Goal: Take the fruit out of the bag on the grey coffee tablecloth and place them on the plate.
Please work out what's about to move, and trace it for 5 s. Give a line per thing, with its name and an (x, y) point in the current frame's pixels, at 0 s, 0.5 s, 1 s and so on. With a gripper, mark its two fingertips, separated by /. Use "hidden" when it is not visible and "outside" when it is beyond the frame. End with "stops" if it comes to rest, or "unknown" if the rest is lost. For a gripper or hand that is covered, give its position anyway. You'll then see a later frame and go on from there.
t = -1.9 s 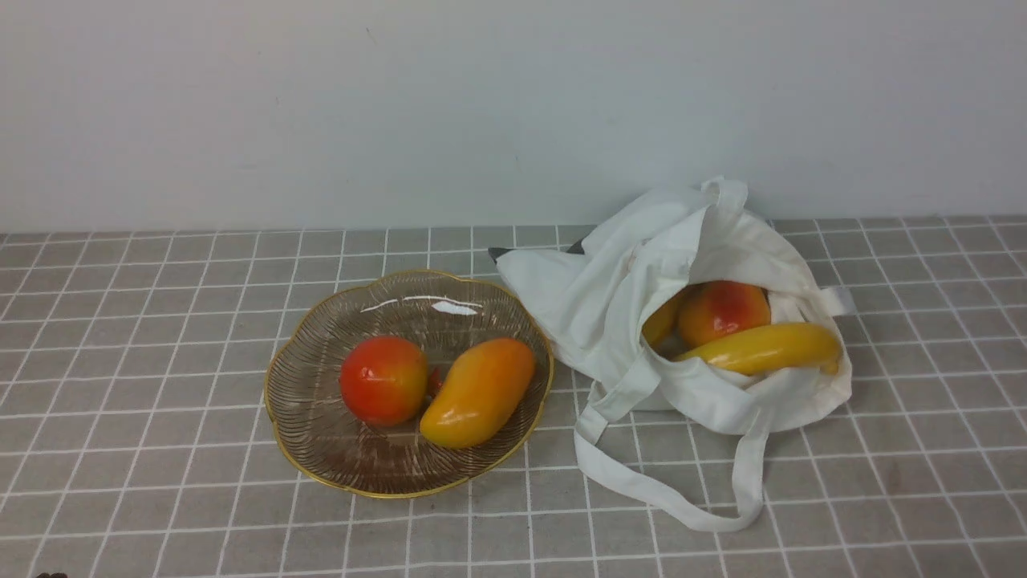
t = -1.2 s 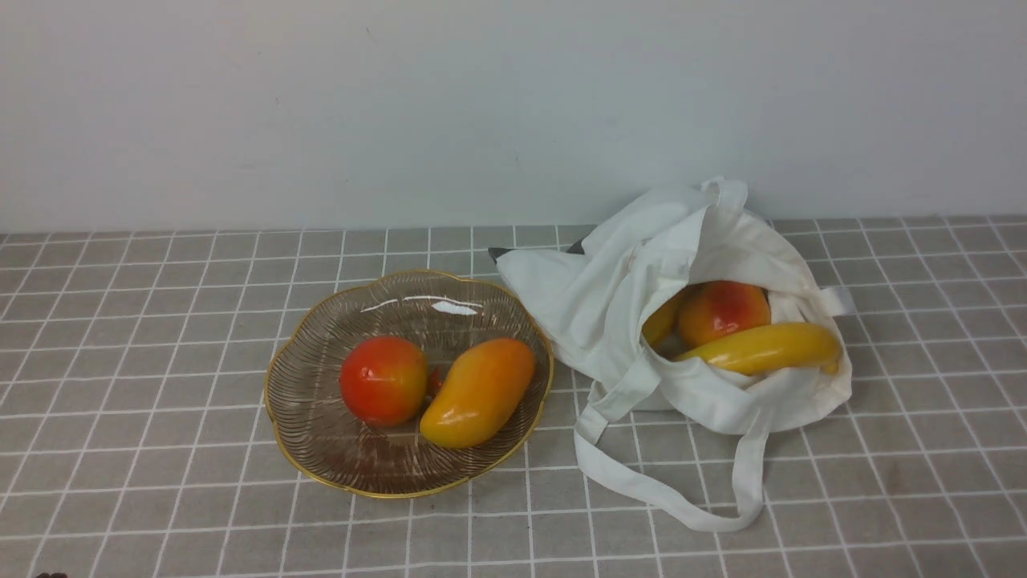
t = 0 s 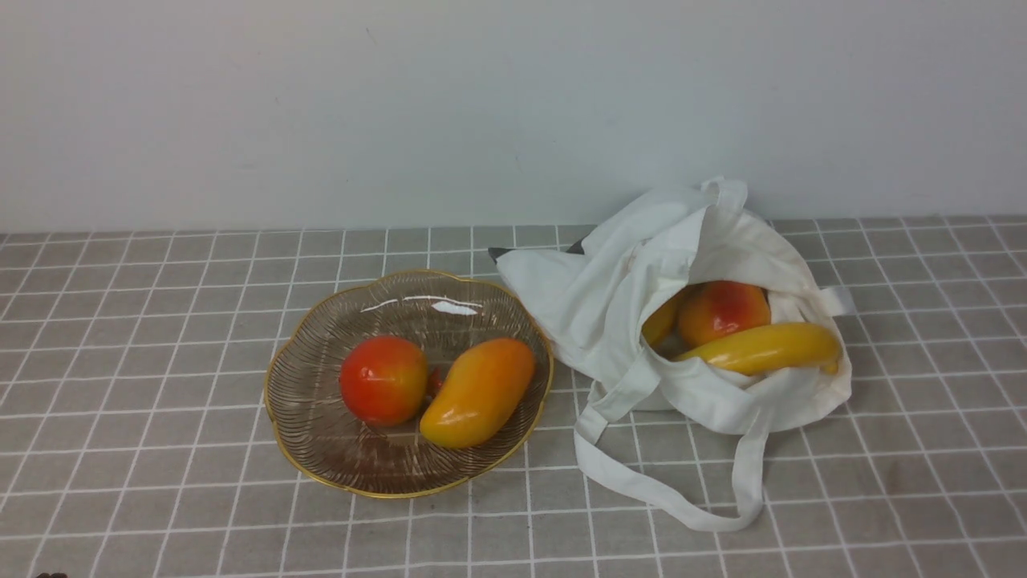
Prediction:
yellow banana: (748, 350) (748, 350) (748, 350) (748, 350) (748, 350) (743, 358) (743, 368) (747, 385) (749, 400) (737, 409) (587, 348)
white cloth tote bag: (684, 326) (684, 326) (684, 326) (684, 326) (684, 326) (684, 328) (684, 336) (686, 342) (691, 349) (704, 360) (706, 362)
red-orange peach: (724, 318) (724, 318) (724, 318) (724, 318) (724, 318) (724, 321) (717, 326) (708, 338) (702, 351) (712, 361) (712, 361)
robot's right gripper: outside outside (971, 284)/(971, 284) (833, 320)/(843, 322) (772, 316)/(837, 359) (766, 330)/(822, 369) (782, 327)/(816, 348) (818, 305)/(857, 321) (791, 325)/(830, 342) (785, 329)/(822, 343) (661, 224)/(686, 244)

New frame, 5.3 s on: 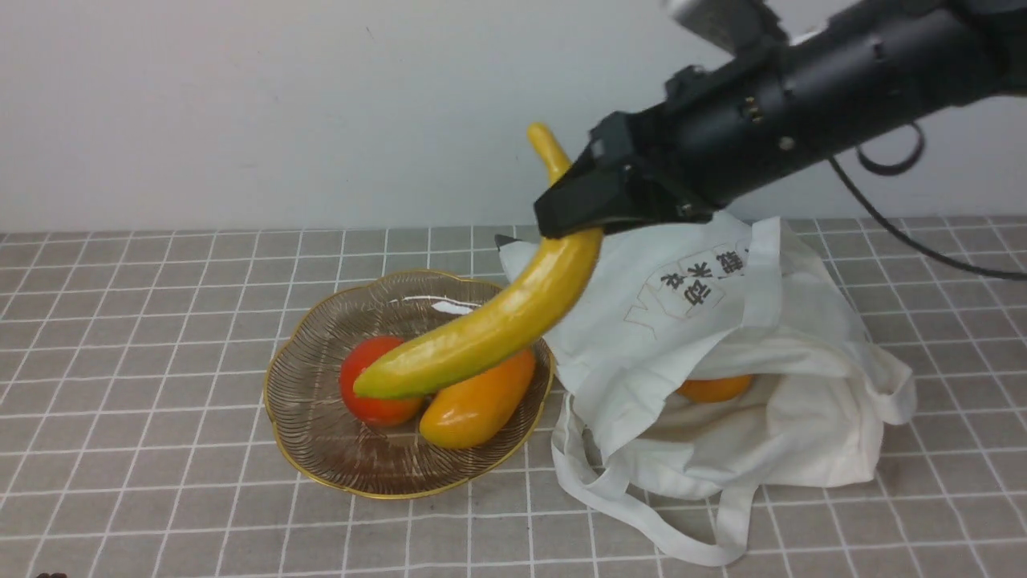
yellow banana: (497, 311) (457, 353) (426, 395) (413, 430) stops
orange-yellow mango: (478, 392) (488, 363) (491, 344) stops
robot's right gripper: (549, 217)/(581, 219) (452, 304)/(482, 293) (418, 309)/(469, 295) (459, 245)/(518, 217) outside outside outside outside outside outside outside

